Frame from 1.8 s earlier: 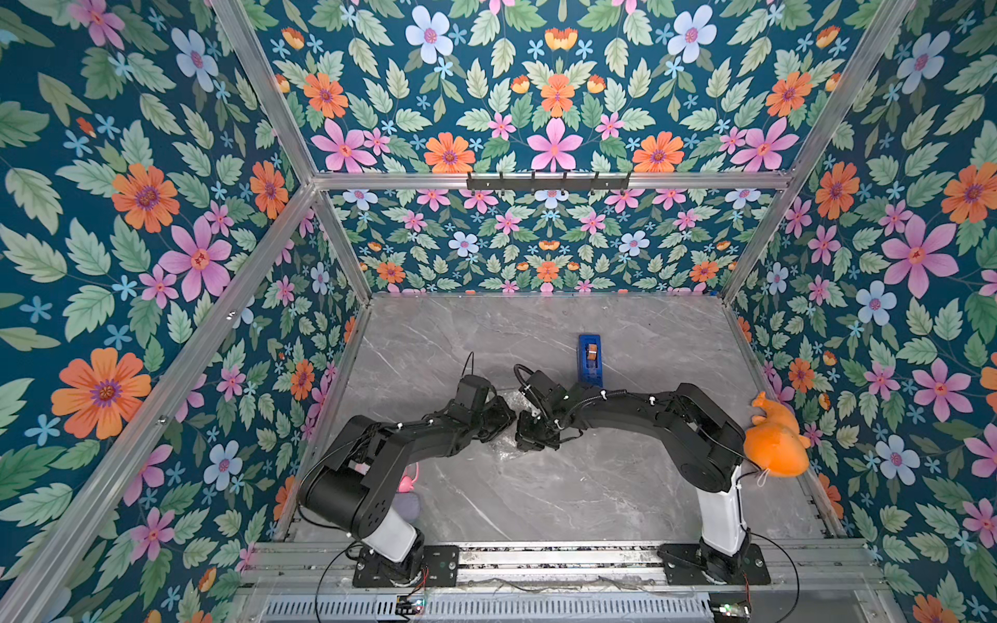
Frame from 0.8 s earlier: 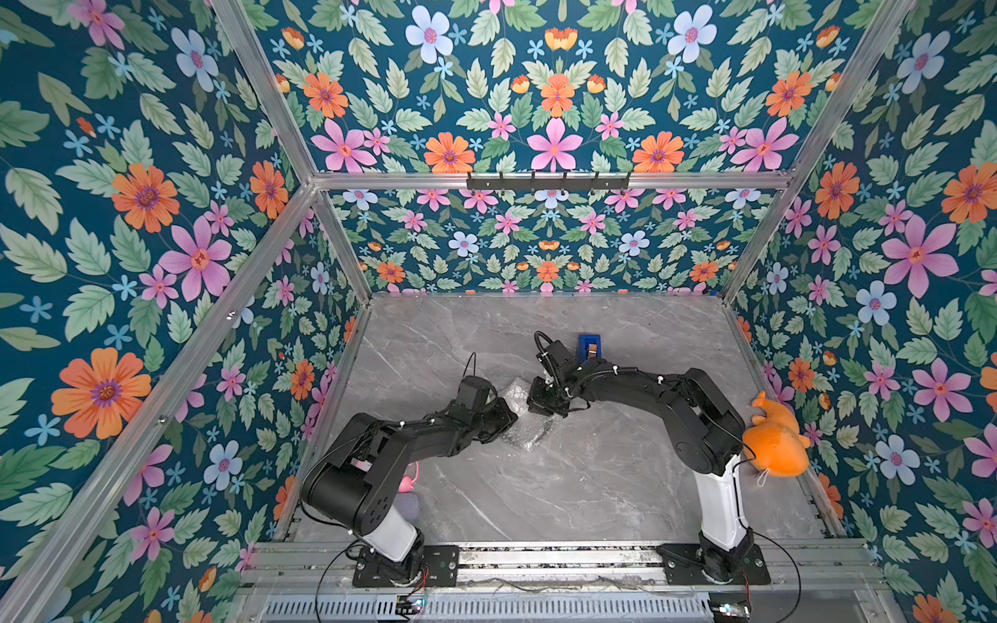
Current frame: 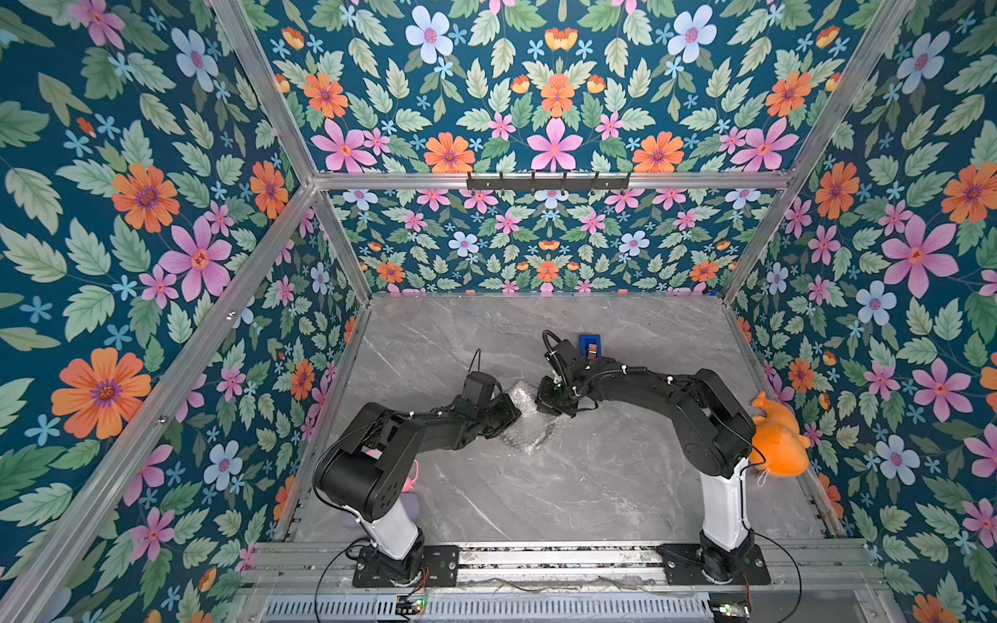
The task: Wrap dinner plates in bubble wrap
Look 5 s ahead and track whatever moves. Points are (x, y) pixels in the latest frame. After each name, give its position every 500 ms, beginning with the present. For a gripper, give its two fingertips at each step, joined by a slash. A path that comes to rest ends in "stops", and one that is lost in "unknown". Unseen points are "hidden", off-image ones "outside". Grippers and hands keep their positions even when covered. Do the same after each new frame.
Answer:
right gripper: (537, 410)/(537, 403) (536, 430)/(534, 425) (561, 402)/(559, 399) (536, 409)/(535, 405) (526, 419)/(524, 416) (530, 421)/(528, 418) (535, 420)/(534, 417) (555, 392)/(551, 386) (591, 368)/(586, 361) stops

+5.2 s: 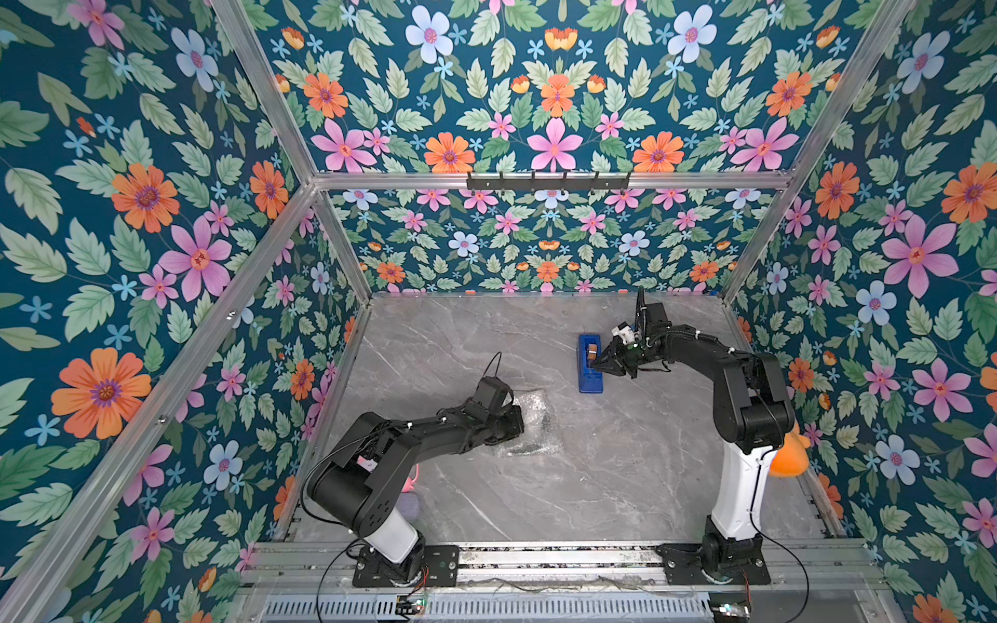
right gripper: (592, 368)/(592, 363) (590, 366)/(590, 363) (592, 364)/(592, 361) (591, 362)/(591, 359) (594, 380)/(594, 377) (596, 387)/(596, 384) (600, 394)/(600, 391) (590, 400)/(590, 397) (550, 403)/(550, 400) (533, 406)/(533, 403) (534, 405)/(534, 401)

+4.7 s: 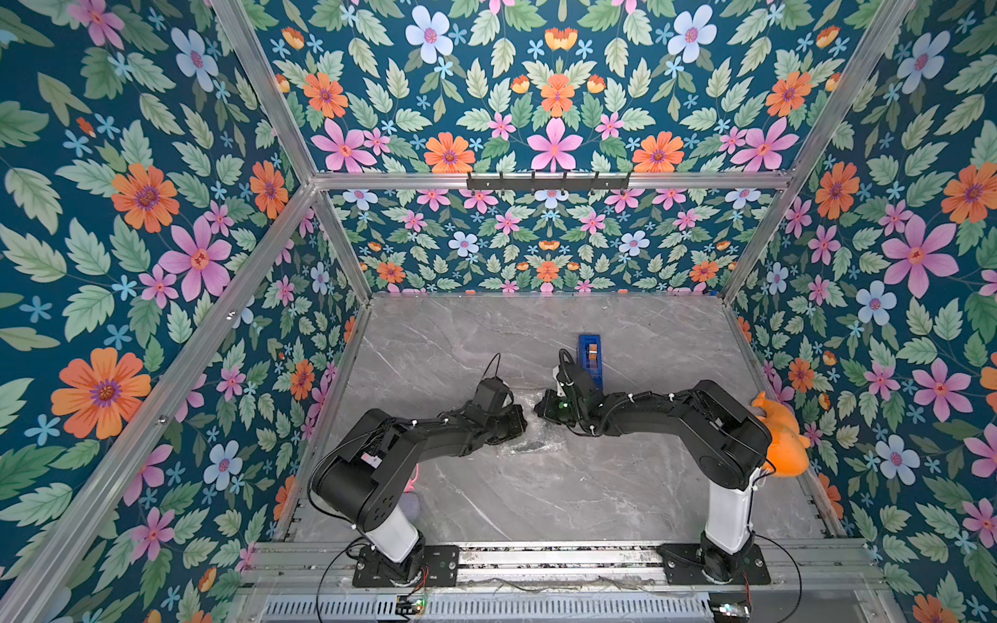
left gripper: (527, 422)/(527, 427) (527, 422)/(527, 427) (527, 422)/(527, 427) (527, 422)/(527, 427) (527, 422)/(527, 427) (527, 422)/(527, 427) (524, 423)/(524, 428) (526, 389)/(525, 401) (465, 396)/(472, 404) (389, 402)/(427, 400) (386, 380)/(427, 377)
right gripper: (534, 411)/(534, 408) (534, 399)/(534, 395) (530, 409)/(530, 406) (532, 410)/(532, 407) (535, 412)/(535, 408) (535, 399)/(535, 396) (536, 396)/(536, 391) (594, 404)/(591, 392) (655, 425)/(654, 411) (684, 416)/(691, 401) (665, 409)/(668, 386)

